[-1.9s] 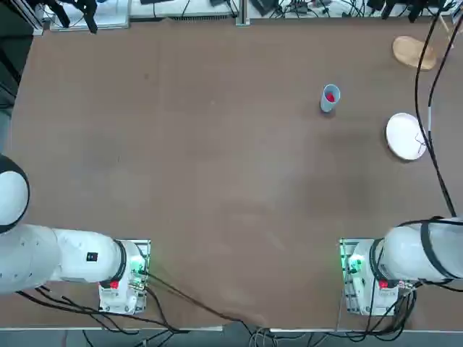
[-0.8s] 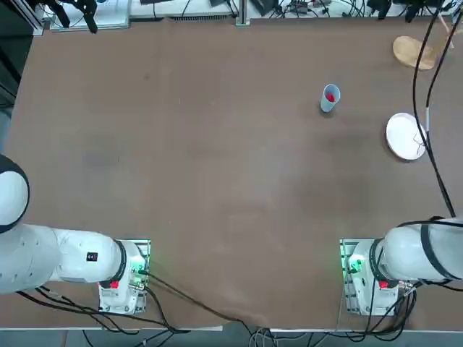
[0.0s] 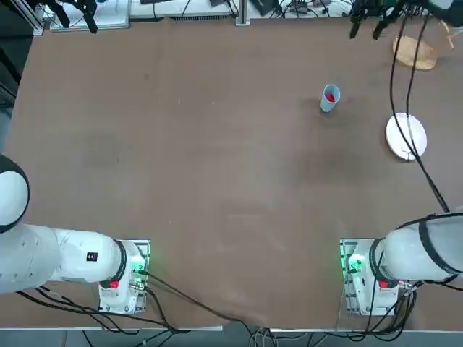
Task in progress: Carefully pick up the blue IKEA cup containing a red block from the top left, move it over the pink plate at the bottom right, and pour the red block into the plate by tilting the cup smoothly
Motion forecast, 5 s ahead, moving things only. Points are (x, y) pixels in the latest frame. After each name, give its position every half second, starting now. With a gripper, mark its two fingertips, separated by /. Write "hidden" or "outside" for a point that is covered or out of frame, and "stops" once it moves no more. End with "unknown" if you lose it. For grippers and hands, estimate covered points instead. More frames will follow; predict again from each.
right gripper: (352, 38)/(375, 38) (341, 50)/(363, 51) (331, 62)/(351, 63) (326, 74)/(345, 76) (322, 83)/(340, 84) (320, 88)/(338, 88) (318, 92)/(335, 91) stops

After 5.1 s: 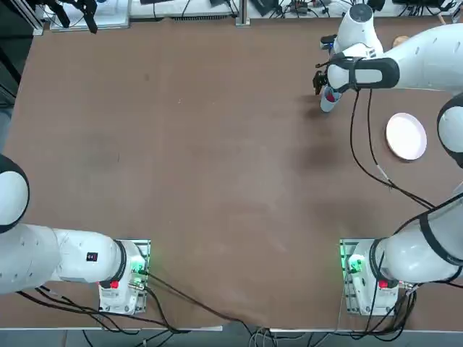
blue cup: (330, 98) (330, 98) (330, 98) (330, 98) (330, 98) (330, 99) (331, 99) (335, 97) (343, 93) (351, 90) (372, 92)
red block: (330, 98) (330, 98) (330, 98) (330, 98) (330, 98) hidden hidden hidden (342, 90) (351, 86) (363, 84)
right gripper: (317, 95)/(334, 94) (316, 96)/(333, 95) (316, 98)/(332, 97) (317, 99)/(331, 98) (319, 99)/(329, 99) (322, 99)/(327, 99) (323, 99)/(328, 99) (327, 95)/(332, 95) (334, 89)/(339, 89) (341, 86)/(346, 85) (362, 87)/(367, 87)

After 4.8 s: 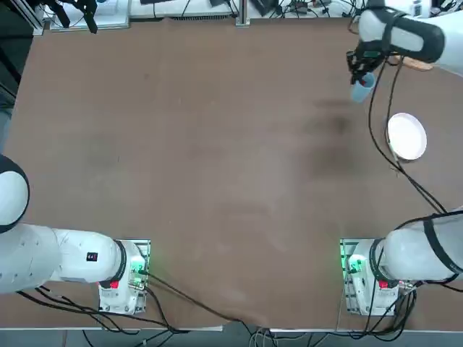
blue cup: (363, 87) (382, 96) (398, 103) (401, 108) (402, 115) (403, 123) (403, 125) (407, 120) (410, 117) stops
right gripper: (353, 84)/(357, 83) (372, 91)/(376, 91) (390, 96)/(393, 97) (396, 101)/(399, 103) (401, 107)/(403, 109) (404, 115)/(405, 117) (406, 116)/(407, 119) (412, 112)/(413, 115) (417, 110)/(417, 113) stops

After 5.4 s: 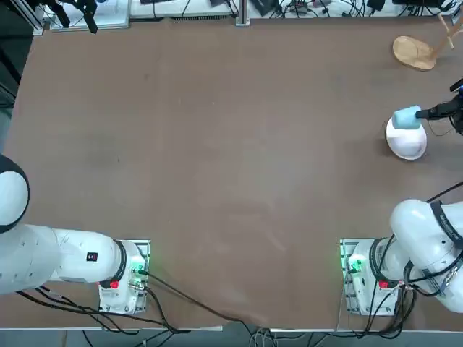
blue cup: (407, 118) (409, 119) (409, 116) (408, 117) (408, 117) (409, 116) (407, 108) (404, 99) (391, 87) (377, 78) (362, 80)
right gripper: (416, 114)/(416, 116) (419, 115)/(419, 117) (420, 113)/(420, 115) (419, 114)/(419, 116) (419, 115)/(419, 117) (420, 113)/(420, 115) (416, 103)/(417, 105) (413, 93)/(414, 95) (395, 78)/(397, 81) (377, 67)/(379, 70) (358, 68)/(361, 70)

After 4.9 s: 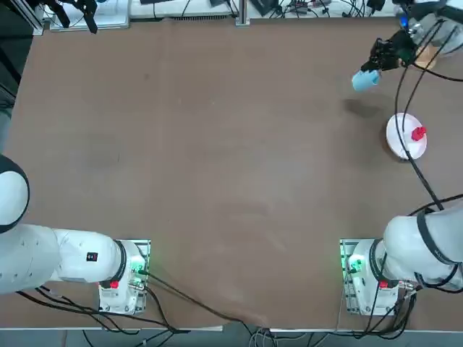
blue cup: (365, 80) (352, 81) (343, 87) (334, 93) (326, 100) stops
right gripper: (361, 68)/(364, 70) (347, 69)/(351, 70) (338, 76)/(341, 78) (328, 83)/(332, 85) (319, 90)/(323, 93) (319, 90)/(323, 94) (318, 90)/(324, 95) (317, 86)/(325, 93) (316, 72)/(328, 82) (317, 63)/(331, 74) (322, 53)/(336, 63)

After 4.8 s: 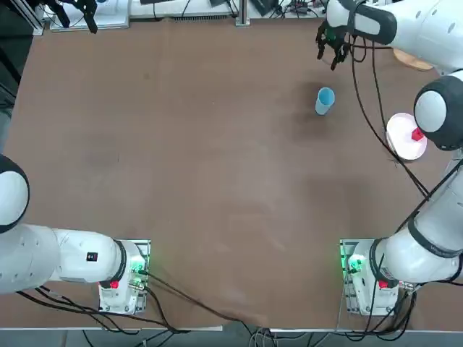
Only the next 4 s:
right gripper: (319, 59)/(333, 70) (324, 46)/(340, 55) (343, 42)/(362, 45) (360, 38)/(382, 37) (380, 23)/(404, 24) (394, 16)/(421, 18) (399, 16)/(426, 19) stops

